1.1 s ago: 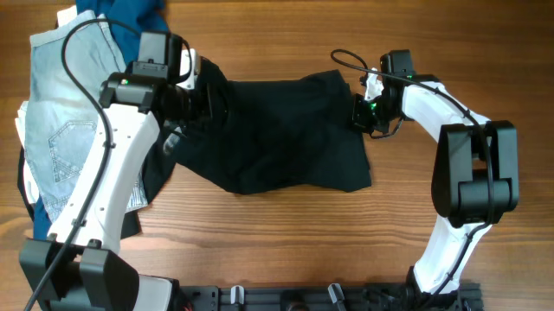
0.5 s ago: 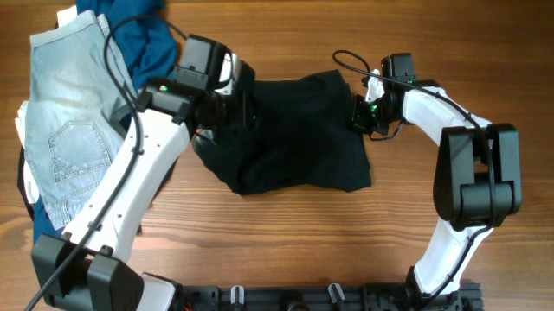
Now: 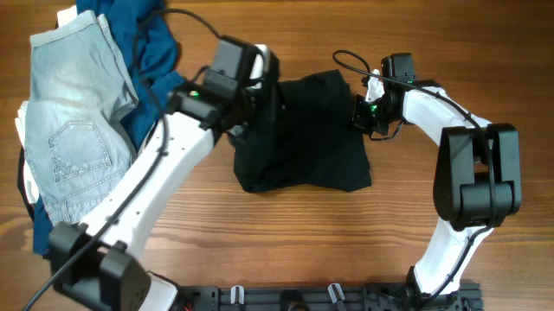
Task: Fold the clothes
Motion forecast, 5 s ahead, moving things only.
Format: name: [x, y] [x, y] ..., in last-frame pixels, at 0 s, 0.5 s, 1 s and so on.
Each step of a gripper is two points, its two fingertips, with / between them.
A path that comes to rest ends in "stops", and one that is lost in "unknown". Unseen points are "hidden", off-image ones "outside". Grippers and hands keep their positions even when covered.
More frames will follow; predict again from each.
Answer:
black shorts: [301, 130] [310, 132] [310, 132] [310, 132] [310, 132] [316, 120] [359, 68] [436, 48] stops
robot's left gripper: [274, 100]/[274, 100] [324, 109]/[325, 109] [313, 112]/[351, 113] [213, 80]/[255, 67] [173, 88]/[214, 69] [180, 96]/[220, 77] [183, 100]/[222, 82] [183, 95]/[222, 77] stops
robot's right gripper: [345, 123]/[345, 123] [345, 123]/[345, 123] [379, 82]/[392, 90] [343, 108]/[375, 116] [331, 122]/[367, 125] [329, 120]/[330, 121] [405, 75]/[407, 81] [452, 66]/[451, 72] [463, 24]/[478, 61] [432, 37]/[477, 42] [396, 93]/[436, 98]

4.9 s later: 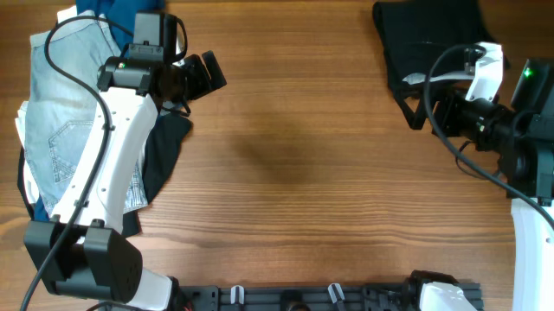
robot's left gripper: [184, 94]/[222, 76] [184, 94]/[222, 76] [184, 94]/[222, 76] [184, 94]/[222, 76] [184, 94]/[222, 76] [183, 95]/[222, 76] [143, 90]/[191, 87] [141, 148]/[188, 151] [141, 154]/[188, 159] [148, 157]/[192, 161] [154, 164]/[196, 166]
robot's right gripper: [397, 92]/[437, 92] [399, 73]/[446, 65] [375, 143]/[422, 126] [379, 161]/[421, 155] stops

